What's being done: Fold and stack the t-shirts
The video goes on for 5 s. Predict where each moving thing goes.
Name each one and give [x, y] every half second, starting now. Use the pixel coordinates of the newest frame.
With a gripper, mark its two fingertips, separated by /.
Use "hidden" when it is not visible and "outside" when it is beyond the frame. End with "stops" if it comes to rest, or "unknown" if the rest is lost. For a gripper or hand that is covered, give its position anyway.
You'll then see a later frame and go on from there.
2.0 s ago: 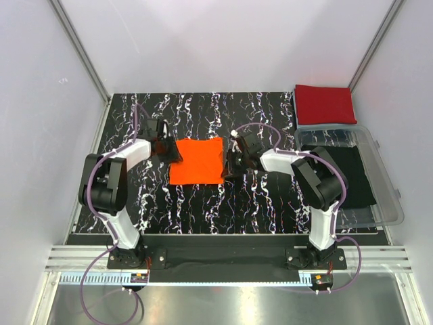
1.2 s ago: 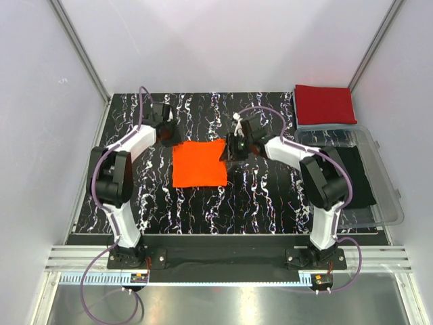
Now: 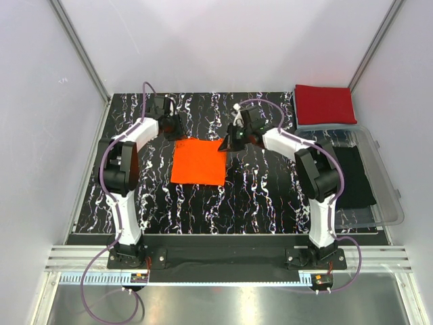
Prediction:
folded orange t-shirt: [199, 162] [201, 161] [203, 161] [206, 160] [208, 159] [209, 158] [209, 158] [209, 158] [220, 148] [235, 134] [250, 120]
robot's left gripper: [182, 138]/[186, 136] [184, 140]/[189, 138] [186, 142]/[192, 141] [182, 175]/[188, 174] [180, 158]/[187, 157] [182, 161]/[189, 161] [184, 163]/[191, 164] [184, 162]/[191, 163] stops
robot's right gripper: [220, 150]/[220, 150] [223, 156]/[223, 156] [221, 143]/[221, 144] [224, 145]/[224, 145] [227, 139]/[233, 141] [230, 136]/[242, 136] [232, 139]/[242, 137] [231, 143]/[238, 140] [232, 146]/[235, 144] [243, 137]/[243, 137] [263, 103]/[263, 103]

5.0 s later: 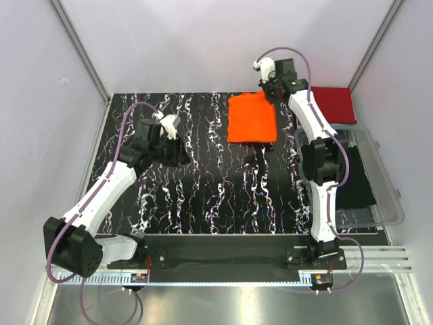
folded orange t-shirt: [252, 118] [272, 109] [292, 100] [309, 94] [314, 100] [319, 99] [321, 99] [322, 102] stops
robot's left gripper: [184, 159]/[190, 160] [183, 159]/[190, 160] [183, 159]/[190, 160] [183, 159]/[190, 160] [183, 159]/[190, 160] [183, 159]/[190, 160] [182, 160]/[190, 161] [182, 161]/[190, 162] [178, 152]/[186, 153] [179, 148]/[192, 152] [176, 146]/[193, 153]
robot's right gripper: [268, 98]/[268, 98] [294, 89]/[294, 89] [299, 81]/[299, 81] [318, 73]/[318, 73] [327, 78]/[327, 78] [337, 74]/[337, 74] [340, 84]/[340, 84] [337, 78]/[351, 75] [316, 80]/[336, 85] [280, 141]/[296, 149] [285, 146]/[300, 154]

